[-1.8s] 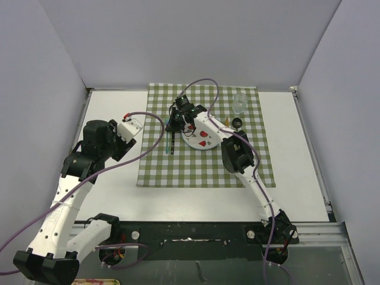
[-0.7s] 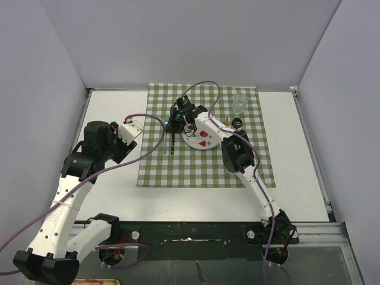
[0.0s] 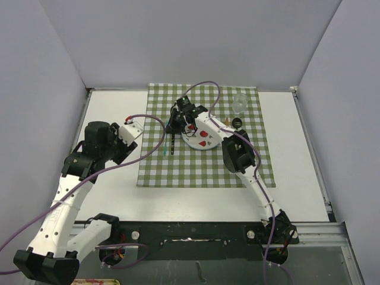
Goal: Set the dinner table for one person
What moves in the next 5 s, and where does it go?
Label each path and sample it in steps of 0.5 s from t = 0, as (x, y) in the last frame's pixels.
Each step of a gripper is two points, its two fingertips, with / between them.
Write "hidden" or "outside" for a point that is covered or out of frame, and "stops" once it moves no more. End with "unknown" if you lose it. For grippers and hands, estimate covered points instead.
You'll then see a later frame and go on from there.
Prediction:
robot's left gripper: (116, 141)/(125, 149) (117, 141)/(126, 150) (118, 142)/(126, 151) (119, 142)/(127, 151) (120, 143)/(128, 152) (120, 143)/(128, 152) (121, 144)/(129, 153) (122, 145)/(129, 154) stops

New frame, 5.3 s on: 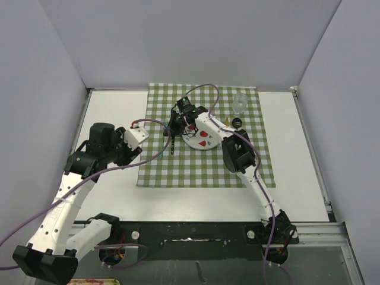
robot's left gripper: (124, 146)/(131, 155) (124, 146)/(132, 156) (124, 146)/(132, 156) (125, 146)/(134, 156) (134, 151)/(144, 159) (144, 142)/(155, 148) (157, 137)/(165, 140) (158, 136)/(165, 139) (161, 135)/(167, 137) stops
robot's right gripper: (163, 135)/(164, 135) (163, 135)/(164, 135) (163, 134)/(164, 134) (164, 136)/(165, 137) (178, 125)/(180, 124) (243, 105)/(247, 103) (262, 114)/(265, 112) (268, 113)/(272, 112) stops

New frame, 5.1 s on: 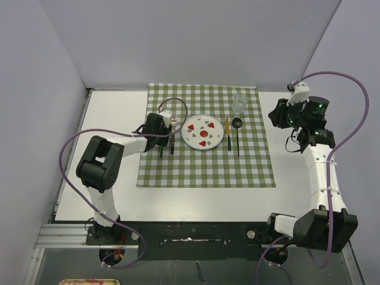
robot's left gripper: (161, 137)/(166, 139) (161, 137)/(166, 139) (162, 137)/(166, 138) (163, 136)/(166, 137) (164, 136)/(166, 137) (165, 136)/(166, 137) (165, 136)/(165, 136) (165, 135)/(165, 135) (164, 134)/(164, 134) stops

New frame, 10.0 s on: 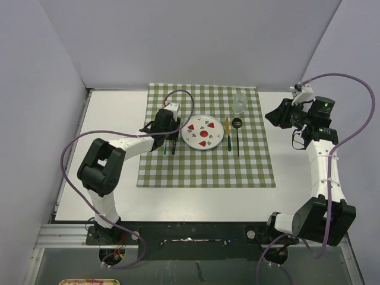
robot's left gripper: (170, 131)/(176, 132) (171, 138)/(176, 139) (174, 139)/(177, 139) (175, 138)/(175, 138) (174, 139)/(174, 139) (174, 139)/(174, 139) (172, 139)/(172, 139) (173, 139)/(173, 139) (173, 139)/(173, 139) (172, 139)/(176, 139) (171, 139)/(177, 139)

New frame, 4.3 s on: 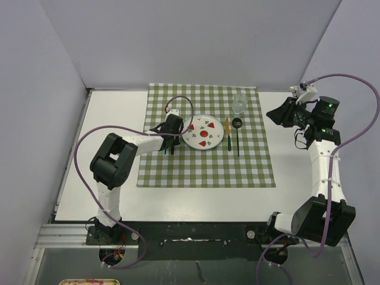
robot's left gripper: (172, 139)/(175, 140) (171, 139)/(177, 139) (171, 139)/(176, 139) (172, 139)/(177, 140) (171, 131)/(176, 132) (162, 120)/(169, 121) (129, 119)/(138, 120) (120, 118)/(131, 120) (130, 139)/(142, 145) (131, 141)/(143, 146) (135, 137)/(146, 142)
robot's right gripper: (268, 114)/(270, 114) (268, 114)/(270, 114) (267, 114)/(270, 114) (267, 114)/(270, 114) (266, 115)/(269, 115) (267, 117)/(270, 117) (263, 120)/(273, 118) (263, 122)/(277, 119) (252, 141)/(269, 134) (238, 149)/(253, 141) (233, 148)/(247, 139)

